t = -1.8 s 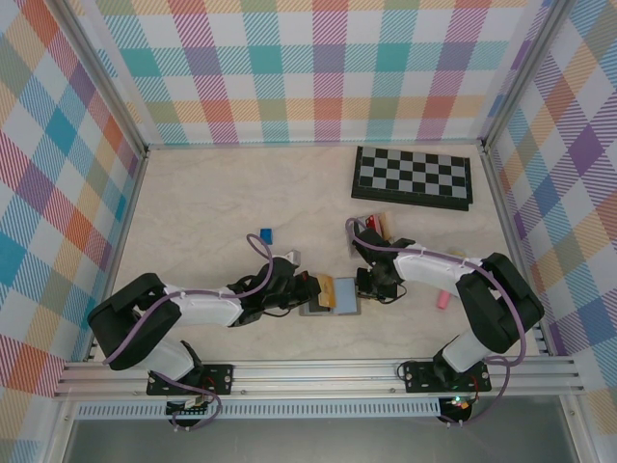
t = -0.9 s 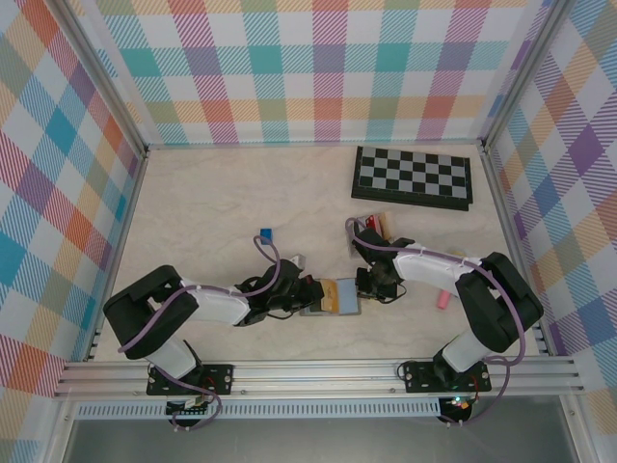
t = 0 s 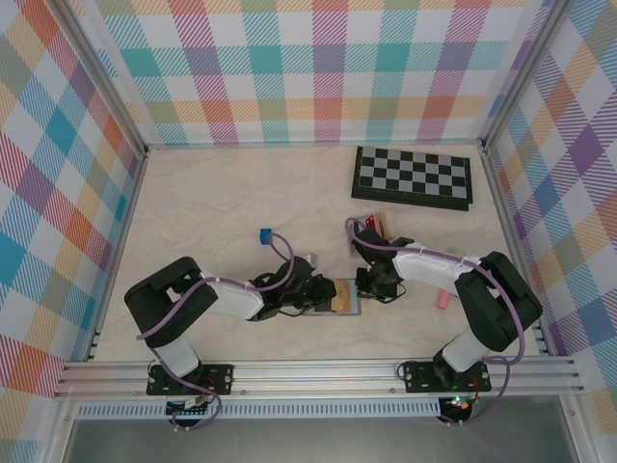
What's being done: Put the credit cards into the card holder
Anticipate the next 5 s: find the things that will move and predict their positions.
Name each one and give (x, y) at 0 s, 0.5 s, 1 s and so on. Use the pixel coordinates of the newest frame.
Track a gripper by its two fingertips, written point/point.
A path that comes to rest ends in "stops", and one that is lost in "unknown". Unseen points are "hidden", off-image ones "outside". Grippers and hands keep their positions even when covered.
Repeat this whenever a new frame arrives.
grey card holder: (331, 296) (331, 296) (331, 296) (331, 296) (333, 296) (338, 296) (344, 295) stops
robot's left gripper: (335, 292)/(337, 291) (340, 293)/(349, 290) (329, 293)/(350, 290) (292, 291)/(317, 284) (298, 295)/(320, 288) (313, 287)/(326, 283) (343, 287)/(355, 283) stops

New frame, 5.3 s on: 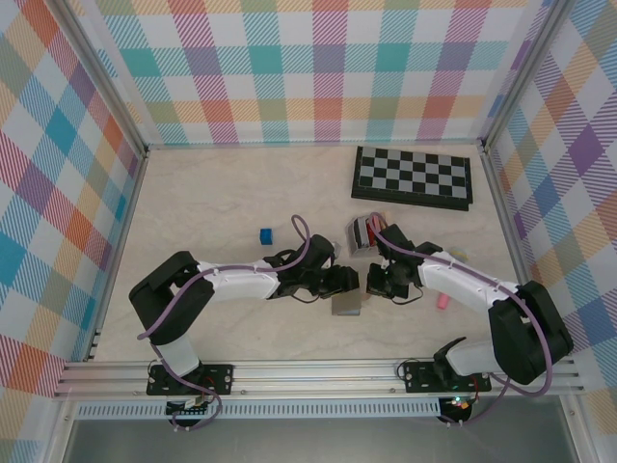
robot's left gripper: (346, 289)/(358, 285) (328, 286)/(342, 284) (332, 294)/(345, 292) (334, 294)/(344, 293) (335, 294)/(343, 293) (335, 293)/(343, 292) (335, 293)/(343, 292) (335, 293)/(343, 292) (326, 287)/(339, 285) (217, 238)/(252, 228) (175, 247)/(208, 238)
robot's right gripper: (371, 291)/(373, 291) (370, 290)/(371, 290) (366, 285)/(368, 286) (358, 291)/(359, 292) (356, 291)/(356, 291) (357, 293)/(357, 293) (355, 294)/(355, 294) (354, 295)/(354, 295) (348, 285)/(362, 288) (414, 250)/(449, 256) (406, 226)/(439, 227)

